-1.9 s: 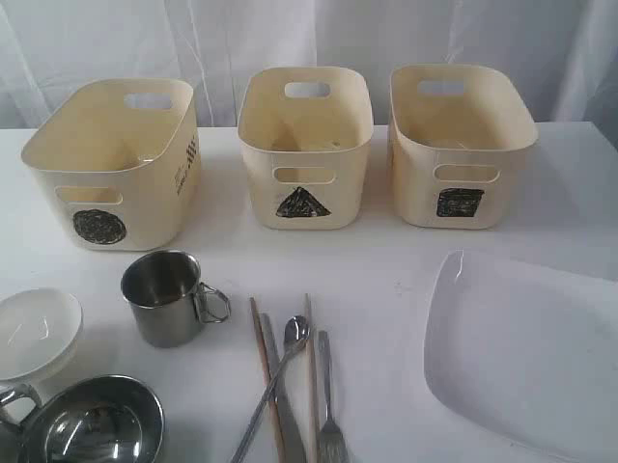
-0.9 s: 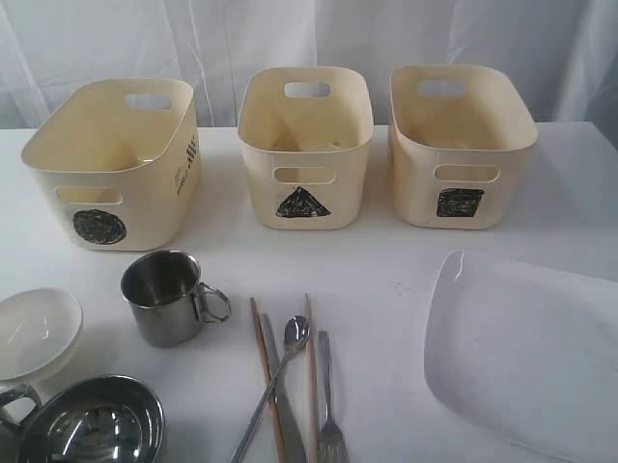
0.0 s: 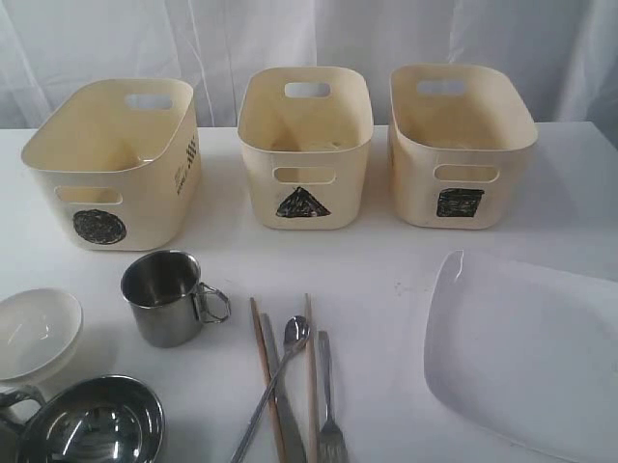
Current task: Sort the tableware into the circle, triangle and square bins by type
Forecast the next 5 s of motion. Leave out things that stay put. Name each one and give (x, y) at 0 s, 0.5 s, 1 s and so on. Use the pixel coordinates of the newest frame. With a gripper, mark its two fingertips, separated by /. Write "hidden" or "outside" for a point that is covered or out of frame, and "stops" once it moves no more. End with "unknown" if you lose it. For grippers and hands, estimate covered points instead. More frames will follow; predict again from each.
steel mug: (2, 434) (2, 429) (2, 320) (24, 144) (75, 121) (83, 177) (89, 190) stops
robot's left gripper: outside outside outside outside (48, 105)/(57, 104) (36, 117)/(75, 104) outside/(23, 206) outside outside outside outside

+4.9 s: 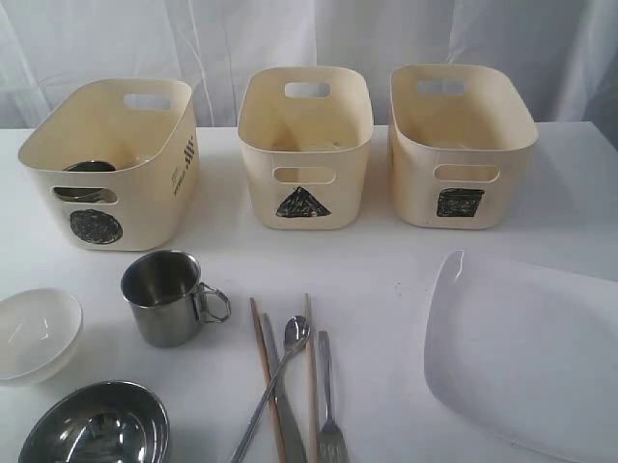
small white bowl: (33, 337) (33, 337) (33, 337) (28, 321) (24, 137) (67, 43) (105, 84) (120, 125) (135, 166) stops
steel mug with wire handle: (168, 298) (168, 298) (168, 298) (168, 298) (168, 298) (168, 298) (168, 298) (168, 298) (168, 298) (166, 298) (143, 310)
robot's left gripper: outside outside/(25, 268) outside/(49, 330) (6, 330)/(26, 329) outside (29, 2)/(39, 2) (65, 73)/(98, 71) (44, 55)/(82, 44) (50, 194)/(96, 186) (107, 263)/(148, 250) (106, 334)/(146, 321)

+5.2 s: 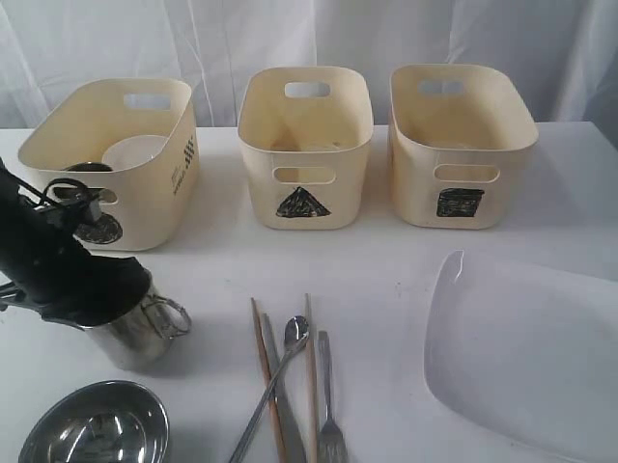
steel mug with wire handle: (127, 318) (113, 271) (71, 159) (79, 69) (126, 108) (127, 127) stops
steel bowl: (95, 433) (95, 433) (95, 433) (95, 433) (95, 433) (95, 433) (95, 433) (95, 433) (86, 426) (74, 417) (74, 417)
robot's left gripper: (115, 331)/(135, 324) (109, 289)/(121, 285) (61, 161)/(75, 160) (53, 57)/(66, 56) (110, 90)/(132, 87) (99, 94)/(146, 87) (83, 229)/(105, 226) (53, 406)/(76, 405) (84, 405)/(117, 406) (78, 374)/(109, 377) (44, 307)/(96, 326)

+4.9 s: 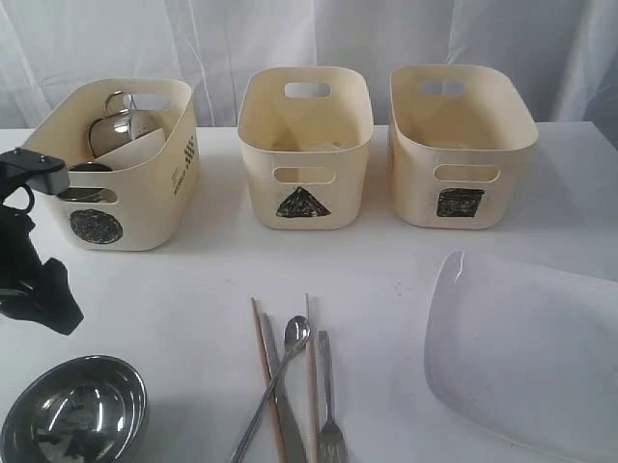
steel mug with wire handle: (125, 130) (125, 130) (125, 130) (125, 130) (125, 130) (125, 130) (140, 129) (145, 132) stops
steel bowl: (74, 417) (74, 417) (97, 421) (82, 234) (44, 68) (88, 98) (93, 135) (98, 141) stops
robot's left gripper: (42, 302)/(94, 319) (76, 380)/(118, 402) (100, 402)/(111, 408) (99, 322)/(110, 327) outside (61, 58)/(78, 62) (43, 52)/(101, 65) (35, 83)/(40, 83) outside outside outside

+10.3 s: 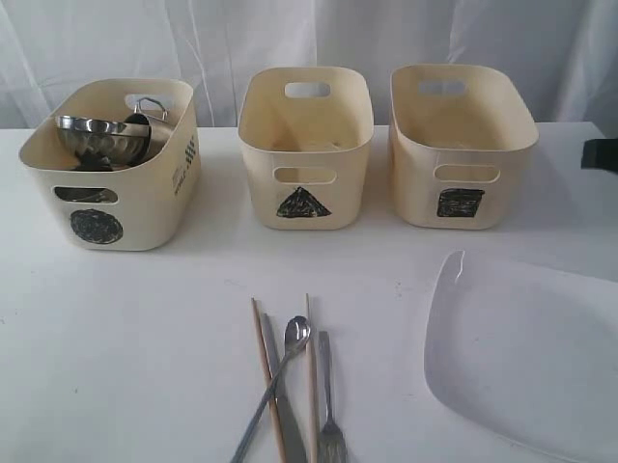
long steel spoon: (270, 388) (270, 388) (270, 388) (270, 388) (270, 388) (270, 388) (268, 388) (261, 390) (296, 268) (343, 115) (360, 50)
wooden chopstick: (268, 384) (268, 384) (268, 384) (268, 384) (268, 384) (268, 384) (264, 385) (226, 395) stops
steel table knife: (283, 399) (283, 399) (283, 399) (283, 399) (283, 399) (283, 399) (278, 400) (267, 403) stops
robot's right gripper: outside (316, 300)/(316, 300) (226, 352)/(226, 352) (206, 316)/(208, 316) (202, 372)/(253, 355) (229, 410)/(276, 395) (239, 404)/(283, 391) (257, 396)/(263, 393) (205, 282)/(211, 281) (313, 2)/(320, 4) outside

